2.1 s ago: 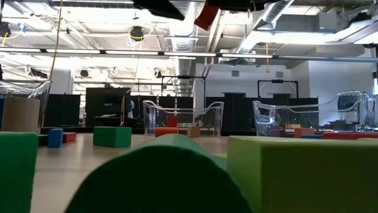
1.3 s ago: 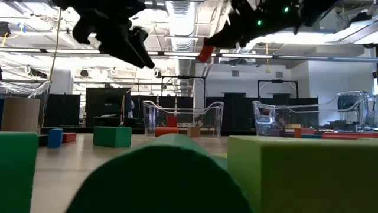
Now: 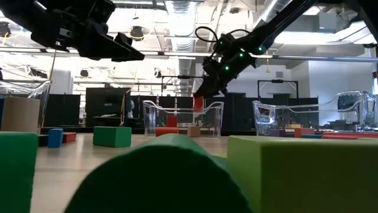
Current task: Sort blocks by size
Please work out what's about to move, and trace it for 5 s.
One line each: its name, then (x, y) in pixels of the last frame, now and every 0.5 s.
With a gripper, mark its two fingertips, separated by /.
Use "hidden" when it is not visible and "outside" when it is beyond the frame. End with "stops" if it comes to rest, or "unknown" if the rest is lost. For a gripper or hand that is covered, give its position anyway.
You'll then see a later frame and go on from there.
orange-red block: (198, 104) (205, 118) (208, 130) stops
robot's left gripper: (142, 56)/(131, 54) (141, 58)/(131, 55) (141, 58)/(131, 55) (141, 59)/(130, 56) (142, 59)/(131, 56) (142, 58)/(133, 53) (142, 53)/(131, 46) (132, 38)/(117, 28) (132, 30)/(115, 19) (146, 46)/(126, 38) (154, 45)/(131, 37)
robot's right gripper: (194, 98)/(197, 100) (198, 101)/(201, 104) (198, 102)/(203, 106) (194, 94)/(198, 98) (203, 53)/(204, 59) (253, 9)/(240, 25) (304, 2)/(273, 30) outside/(297, 15) outside/(314, 13) outside/(331, 5) outside/(348, 11)

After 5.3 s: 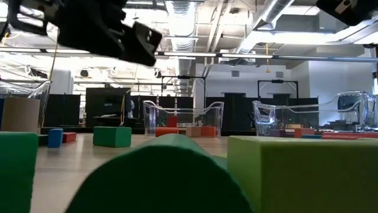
green cylinder: (161, 181) (161, 181) (161, 181) (161, 181) (164, 181) (169, 181) (174, 179) (184, 172) (193, 171) stops
large lime green block: (306, 175) (306, 175) (306, 175) (306, 175) (306, 175) (306, 175) (309, 175) (325, 176) (328, 176) stops
flat dark green plank: (220, 172) (220, 172) (220, 172) (220, 172) (220, 172) (220, 172) (224, 173) (245, 180) (250, 180) (245, 175) (227, 143)
flat lime green plank: (236, 161) (236, 161) (236, 161) (236, 161) (236, 161) (236, 161) (244, 161) (284, 161) (292, 161) stops
robot's left gripper: (151, 60)/(125, 54) (158, 94)/(134, 93) (188, 69)/(169, 66) (192, 65)/(174, 63) (183, 78)/(155, 73) (183, 120)/(134, 114) (218, 128)/(164, 124) (239, 166)/(195, 172) (228, 172)/(199, 177) (221, 173)/(199, 177) (202, 145)/(185, 146)
robot's right gripper: outside/(361, 10) outside/(360, 8) outside outside outside/(311, 11) outside/(322, 51) outside/(321, 50) outside/(319, 43) outside/(320, 45) outside/(321, 46) (353, 41)/(310, 62)

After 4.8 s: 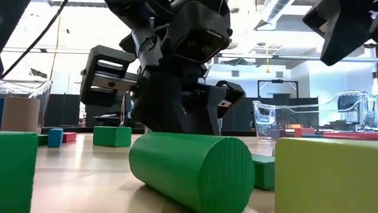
flat dark green plank: (239, 169) (208, 104) (182, 42) (163, 10) (156, 3) (159, 3) hidden hidden hidden (223, 11) (255, 39)
robot's left gripper: (211, 166)/(194, 168) (190, 108)/(176, 107) (171, 66)/(159, 63) (159, 8)/outside (163, 7)/outside (168, 1)/outside outside outside outside (162, 17)/(148, 5) (131, 38)/(116, 31)
robot's right gripper: (376, 38)/(322, 61) (342, 45)/(304, 64) (306, 41)/(278, 57) outside outside outside outside outside outside outside (253, 43)/(250, 41)

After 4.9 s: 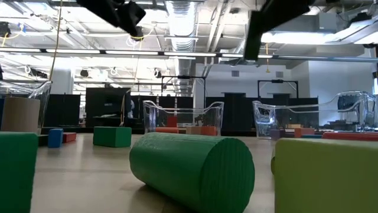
flat dark green plank: (253, 36) (263, 51) (279, 57) (289, 79) (298, 104) (306, 115) (310, 122) (314, 130) (317, 134) stops
robot's left gripper: (136, 34)/(121, 27) (123, 37)/(109, 30) (117, 33)/(100, 28) (119, 24)/(102, 17) (116, 21)/(97, 14) (118, 30)/(99, 24) (120, 24)/(101, 18) (120, 23)/(102, 16) (121, 24)/(104, 17) (123, 26)/(106, 18) (123, 27)/(107, 19)
robot's right gripper: (249, 36)/(247, 34) (258, 52)/(257, 50) (274, 55)/(275, 53) (284, 79)/(285, 78) (292, 104)/(294, 104) (301, 114)/(303, 114) (307, 123)/(310, 122) (287, 118)/(294, 119) (270, 86)/(275, 90) (271, 69)/(270, 76) (281, 42)/(271, 55)

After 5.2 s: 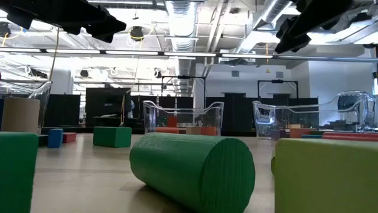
green rectangular block: hidden hidden hidden hidden hidden (340, 146) (337, 142) (334, 134) (331, 125) (340, 146) (340, 146)
flat lime green plank: (292, 161) (292, 161) (292, 161) (292, 161) (292, 161) (292, 161) (288, 161) (279, 160) (269, 159) stops
robot's left gripper: (124, 26)/(108, 18) (125, 20)/(110, 11) (141, 42)/(127, 35) (149, 44)/(136, 37) (150, 41)/(137, 33) (150, 41)/(137, 33) (149, 40)/(136, 32) (150, 38)/(137, 29) stops
robot's right gripper: (291, 35)/(276, 51) (324, 45)/(301, 66) (344, 22)/(307, 54) (350, 129)/(307, 135) outside/(323, 153) (361, 149)/(318, 146) (367, 175)/(330, 169) (371, 144)/(344, 144) (375, 145)/(343, 145) outside/(341, 151) outside/(348, 131)

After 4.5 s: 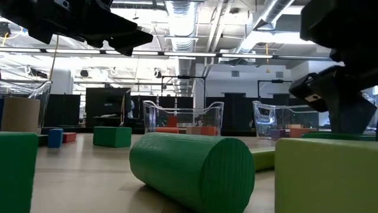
red cylinder: hidden hidden (366, 143) (366, 143) (366, 143) (350, 142) (327, 141) (321, 140) (300, 108) (268, 79) (235, 53)
robot's left gripper: (150, 38)/(137, 29) (150, 38)/(137, 29) (150, 38)/(137, 29) (150, 38)/(137, 29) (150, 39)/(137, 31) (150, 40)/(136, 32) (150, 40)/(137, 31) (150, 39)/(137, 31) (150, 39)/(137, 31) (151, 29)/(137, 22) (167, 21)/(154, 21)
robot's right gripper: outside/(341, 151) outside/(348, 131) outside/(359, 124) outside/(354, 129) outside/(346, 148) outside/(341, 148) (348, 152)/(318, 144) (346, 151)/(316, 143) (316, 115)/(294, 111) (259, 74)/(247, 75) (207, 31)/(201, 40)

